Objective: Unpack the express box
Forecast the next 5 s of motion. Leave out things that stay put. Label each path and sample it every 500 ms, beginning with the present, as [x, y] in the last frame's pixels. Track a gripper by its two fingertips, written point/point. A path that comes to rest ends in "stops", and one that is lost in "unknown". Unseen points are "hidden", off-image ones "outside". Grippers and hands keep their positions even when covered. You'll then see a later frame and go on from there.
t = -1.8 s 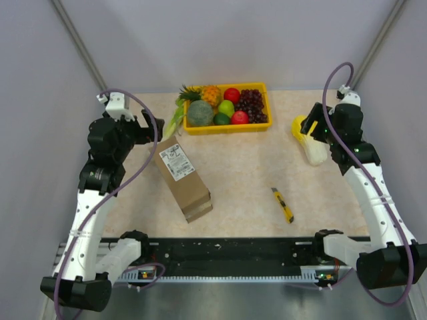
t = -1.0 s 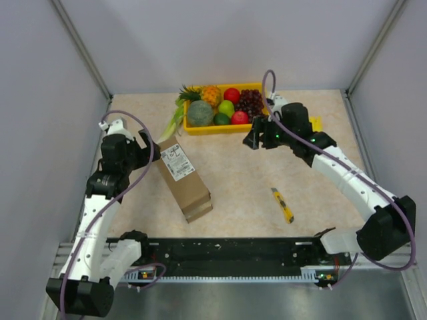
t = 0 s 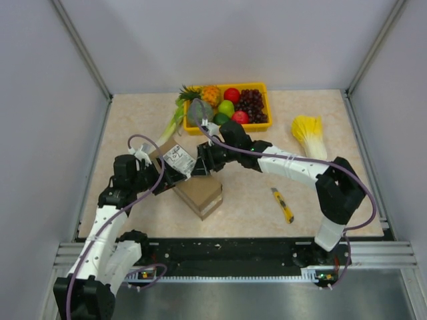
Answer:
brown cardboard box: [186, 178] [203, 175] [213, 173] [215, 172] [215, 172] [212, 173] [206, 178] [195, 191] [194, 205] stops
robot's left gripper: [176, 183]/[186, 176] [193, 184]/[202, 179] [204, 178]/[215, 175] [175, 160]/[192, 156] [162, 165]/[181, 158] [161, 169]/[180, 162] [150, 178]/[167, 165] [133, 181]/[148, 165] [138, 176]/[156, 161] [142, 182]/[161, 170] [161, 212]/[179, 203]
robot's right gripper: [191, 175]/[199, 170] [203, 174]/[213, 169] [215, 168]/[229, 163] [217, 155]/[233, 150] [217, 157]/[233, 153] [209, 165]/[223, 157] [201, 171]/[213, 163] [189, 193]/[201, 180] [186, 203]/[200, 182] [204, 190]/[220, 175] [205, 186]/[219, 178]

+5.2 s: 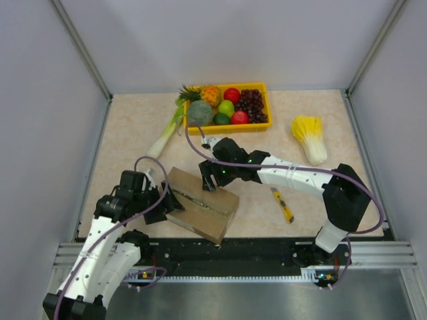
brown cardboard box: [197, 205] [206, 196] [213, 183] stops
yellow utility knife: [283, 205] [283, 205] [283, 205] [283, 205] [283, 205] [283, 205] [283, 205] [281, 203] [272, 196] [250, 181] [234, 180]
robot's left gripper: [167, 218]/[184, 209] [175, 202]/[190, 195] [184, 165]/[198, 159] [173, 151]/[189, 147] [172, 146]/[188, 143] [174, 147]/[190, 143] [174, 146]/[189, 143] [173, 147]/[189, 144] [178, 148]/[192, 144] [202, 154]/[214, 151] [217, 164]/[227, 162]
robot's right gripper: [204, 188]/[217, 180] [207, 185]/[220, 179] [222, 175]/[238, 172] [241, 160]/[260, 159] [267, 201]/[286, 200] [274, 206]/[292, 206] [274, 208]/[287, 209] [279, 208]/[282, 208] [271, 195]/[274, 196] [250, 174]/[254, 173] [232, 183]/[235, 181]

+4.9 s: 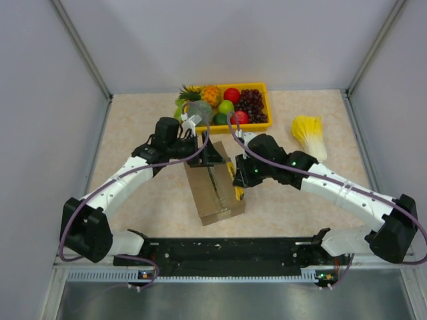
yellow utility knife: [235, 179] [230, 181] [229, 175] [224, 137] [222, 122] [222, 122] [221, 126] [220, 131] [221, 134] [220, 128] [220, 120]
robot's left gripper: [215, 164]/[225, 161] [225, 165]/[227, 165] [227, 158]/[227, 158] [216, 119]/[216, 119] [210, 109]/[210, 109] [210, 109]/[210, 109] [201, 112]/[208, 115] [208, 121]/[209, 122] [210, 128]/[210, 129] [207, 124]/[207, 124] [204, 116]/[204, 116]
robot's right gripper: [235, 183]/[238, 182] [230, 184]/[233, 182] [221, 179]/[239, 171] [220, 150]/[237, 146] [219, 131]/[227, 126] [223, 128]/[223, 128] [225, 125]/[225, 124] [220, 138]/[220, 137] [221, 138]/[222, 137] [221, 129]/[224, 122] [219, 123]/[220, 120]

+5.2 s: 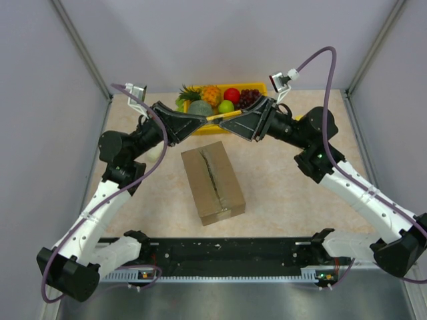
yellow utility knife: [220, 118] [221, 119] [225, 122] [224, 134] [219, 147] [214, 149] [211, 147] [211, 147] [210, 147] [211, 150] [213, 153]
robot's left gripper: [205, 117]/[205, 117] [208, 120]/[208, 120] [207, 118]/[210, 123] [186, 134]/[201, 129] [182, 171]/[194, 165] [184, 173]/[192, 170] [185, 173]/[192, 170] [186, 173]/[192, 170] [187, 173]/[192, 169] stops
robot's right gripper: [219, 122]/[219, 119] [215, 121]/[216, 120] [214, 123]/[215, 123] [222, 130]/[224, 129] [213, 152]/[215, 152] [209, 149]/[211, 149] [206, 147]/[208, 147] [206, 149]/[207, 149] [206, 148]/[207, 148] [208, 152]/[209, 152] [210, 155]/[211, 155]

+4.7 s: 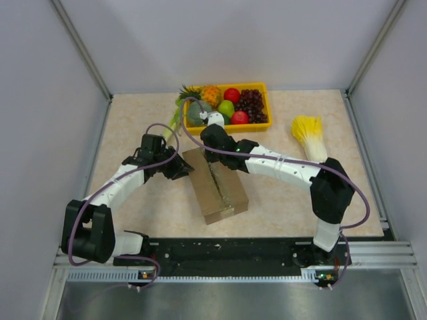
yellow utility knife: [211, 151] [214, 155] [218, 159] [222, 163] [225, 167] [230, 171] [233, 175] [236, 179] [237, 182] [239, 183] [241, 184]
robot's right gripper: [208, 152]/[209, 152] [211, 156]/[212, 156] [215, 159]/[216, 159] [219, 165]/[220, 165] [221, 170]/[223, 169] [226, 174]/[228, 173] [230, 180]/[231, 179] [232, 182]/[234, 182] [234, 184]/[235, 183] [236, 185]/[237, 185] [238, 187]/[239, 186]

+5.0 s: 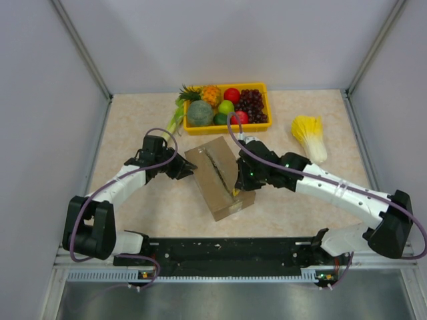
brown cardboard box: [220, 179] [220, 179] [220, 179] [220, 178] [221, 176] [221, 176] [221, 176] [221, 176] [217, 177] [208, 175] [206, 174]
yellow utility knife: [241, 184] [243, 186] [245, 187] [249, 190] [259, 189] [267, 169] [269, 178] [262, 192] [259, 177] [247, 153] [257, 152]
robot's left gripper: [193, 171]/[195, 167] [193, 171]/[195, 167] [193, 171]/[195, 167] [193, 170]/[196, 166] [191, 172]/[197, 164] [190, 168]/[200, 160] [183, 141]/[198, 138] [194, 148]/[206, 144] [184, 162]/[193, 159] [171, 183]/[180, 179] [160, 168]/[176, 164]
robot's right gripper: [238, 187]/[239, 186] [239, 188]/[241, 188] [242, 190]/[243, 190] [247, 194]/[249, 194] [256, 189]/[257, 189] [264, 167]/[265, 167] [270, 183]/[272, 183] [260, 194]/[261, 194] [258, 181]/[260, 181] [245, 156]/[247, 156] [258, 143]/[260, 142]

